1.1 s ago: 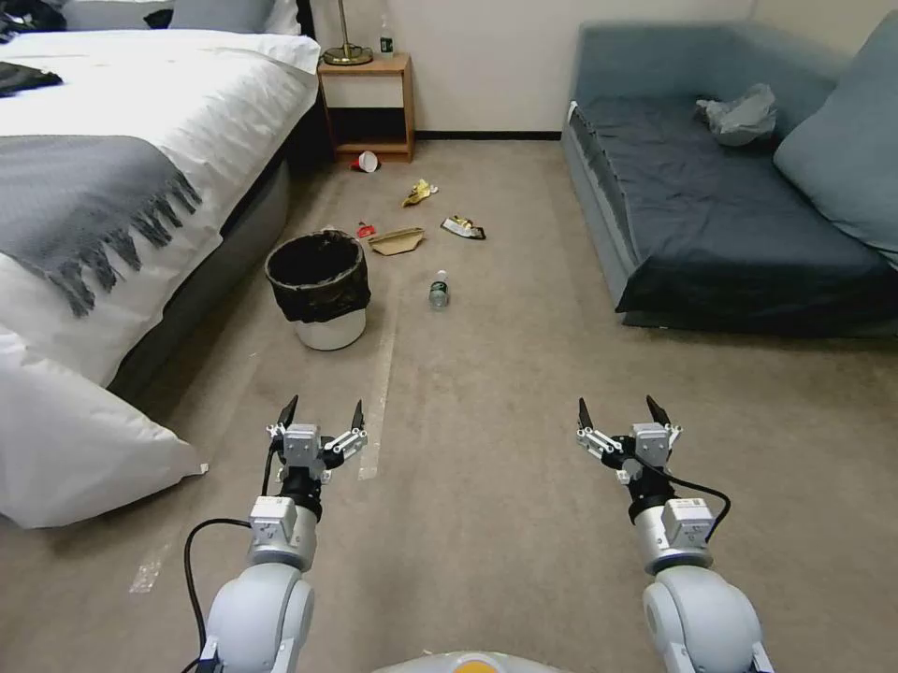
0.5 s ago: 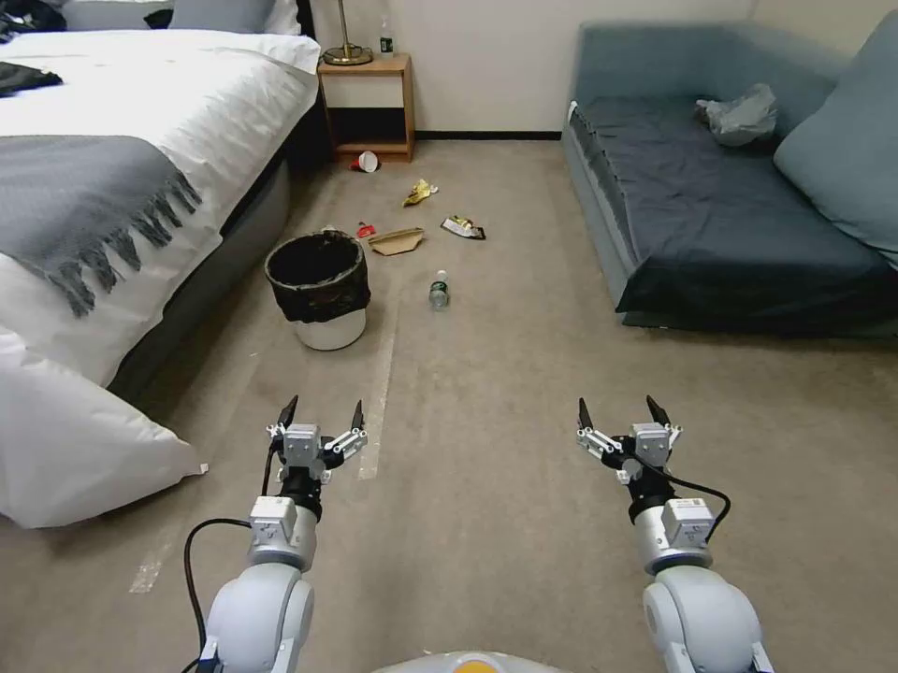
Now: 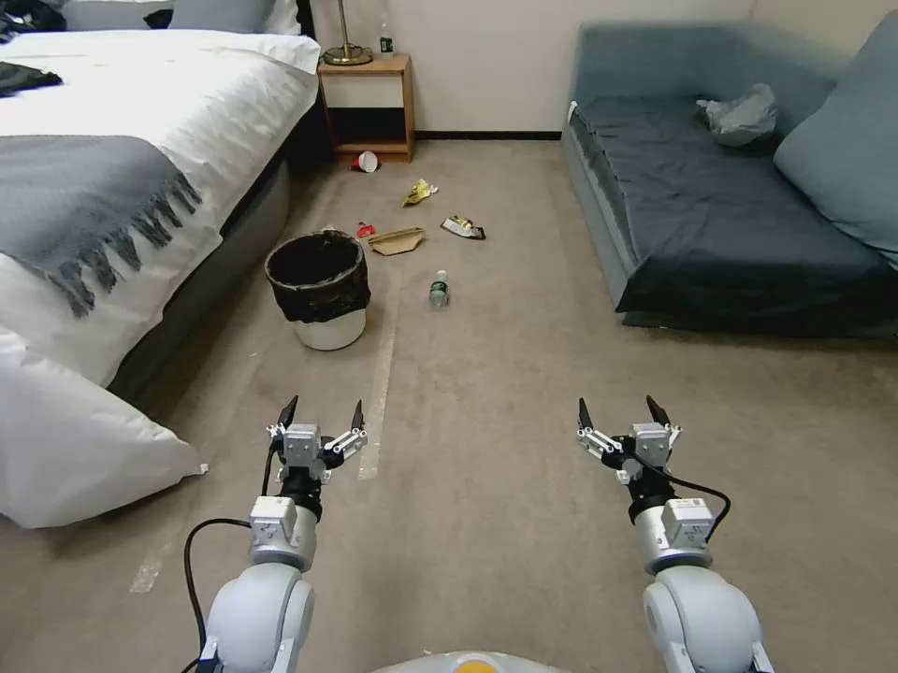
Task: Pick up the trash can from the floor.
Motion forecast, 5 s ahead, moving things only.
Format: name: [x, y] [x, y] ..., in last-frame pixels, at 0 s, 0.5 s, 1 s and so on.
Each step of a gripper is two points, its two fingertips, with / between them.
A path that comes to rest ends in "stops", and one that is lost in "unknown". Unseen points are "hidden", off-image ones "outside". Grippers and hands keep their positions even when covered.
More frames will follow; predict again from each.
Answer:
white trash can with black liner: [320, 289] [320, 289] [320, 289] [340, 286] [390, 279] [438, 275] [442, 275] [441, 292] [441, 313] [439, 340] [437, 367]
robot's left gripper: [298, 395]/[362, 398] [312, 385]/[374, 387] [320, 392]/[380, 395] [319, 389]/[379, 392] [319, 389]/[379, 392] [315, 387]/[375, 389] stops
robot's right gripper: [649, 396]/[583, 398] [632, 436]/[561, 440] [634, 423]/[564, 427] [631, 422]/[562, 425] [630, 419]/[561, 423] [625, 419]/[556, 425] stops

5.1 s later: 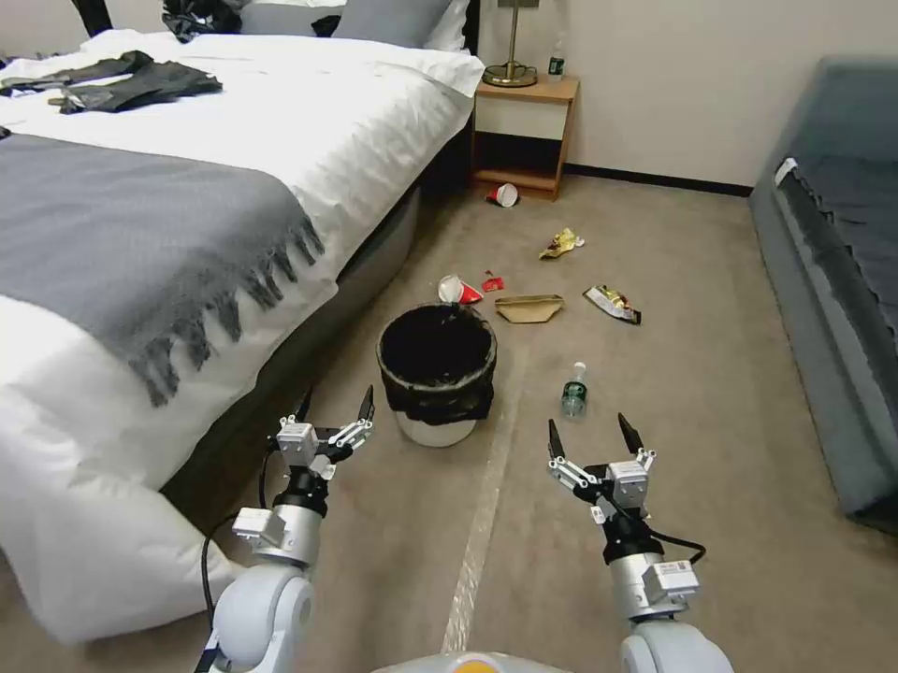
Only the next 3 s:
white trash can with black liner: [436, 373] [436, 405] [436, 423] stops
robot's left gripper: [313, 383]/[373, 383] [319, 383]/[379, 384] [334, 399]/[388, 390] [349, 423]/[394, 399] [367, 427]/[400, 407] [374, 417]/[386, 410] [374, 414]/[376, 412]
robot's right gripper: [620, 414]/[553, 420] [618, 411]/[551, 417] [612, 411]/[546, 419] [612, 414]/[544, 424] stops

